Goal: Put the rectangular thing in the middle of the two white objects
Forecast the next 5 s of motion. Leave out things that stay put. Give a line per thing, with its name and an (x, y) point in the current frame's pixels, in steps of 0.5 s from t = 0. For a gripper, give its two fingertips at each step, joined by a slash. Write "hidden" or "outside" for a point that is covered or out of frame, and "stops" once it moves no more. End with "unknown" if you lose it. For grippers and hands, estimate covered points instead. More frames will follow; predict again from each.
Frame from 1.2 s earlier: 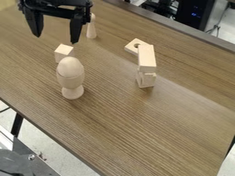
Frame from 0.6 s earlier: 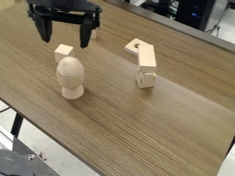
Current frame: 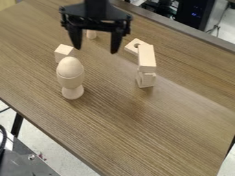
rectangular wooden block: (147, 58) (147, 58) (147, 58) (147, 58) (147, 58) (147, 58) (146, 58) (144, 58) (130, 56) (113, 52) (106, 58)
black robot gripper: (78, 49)/(113, 53) (98, 53)/(131, 58) (110, 51)/(143, 56) (123, 48)/(155, 54) (128, 51)/(159, 58) (130, 55)/(161, 63) (132, 59)/(160, 65) (133, 60)/(155, 64) (119, 58)/(140, 62) (102, 55)/(122, 58) (95, 61)/(115, 64)

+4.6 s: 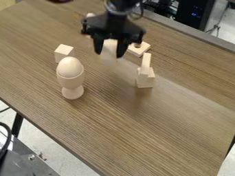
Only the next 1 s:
rectangular wooden block: (110, 51) (105, 60) (101, 69)
black robot gripper: (98, 54)/(119, 58) (94, 62)/(114, 66) (91, 71)/(110, 74)

